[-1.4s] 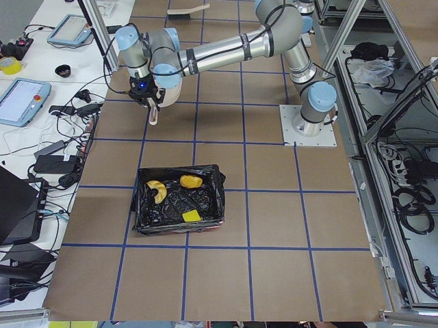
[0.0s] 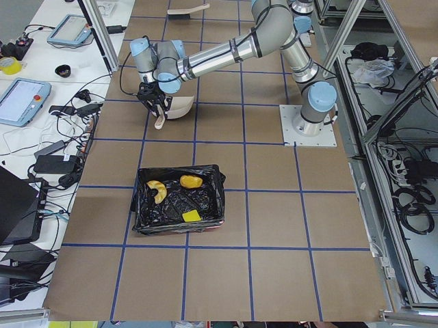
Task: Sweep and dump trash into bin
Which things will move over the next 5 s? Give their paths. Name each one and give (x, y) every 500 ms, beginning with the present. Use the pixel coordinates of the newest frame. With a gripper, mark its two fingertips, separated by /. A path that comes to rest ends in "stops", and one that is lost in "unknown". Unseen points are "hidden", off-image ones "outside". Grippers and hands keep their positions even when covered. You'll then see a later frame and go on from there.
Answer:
robot's left gripper: (166, 119)/(160, 119) (167, 119)/(161, 119) (170, 118)/(161, 118) (168, 115)/(151, 115) (158, 114)/(139, 111) (153, 106)/(135, 99) (154, 89)/(142, 78) (168, 74)/(160, 61) (182, 63)/(179, 51) (194, 58)/(195, 45) (203, 54)/(205, 41)

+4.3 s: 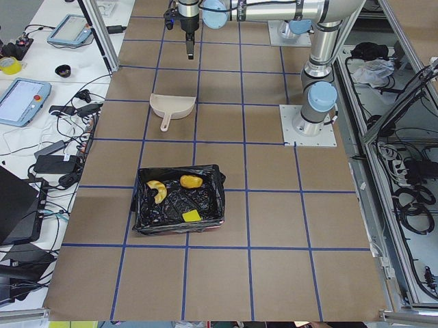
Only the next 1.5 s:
robot's left gripper: (191, 60)/(191, 47) (200, 54)/(201, 41) (206, 56)/(208, 43) (205, 56)/(207, 44)

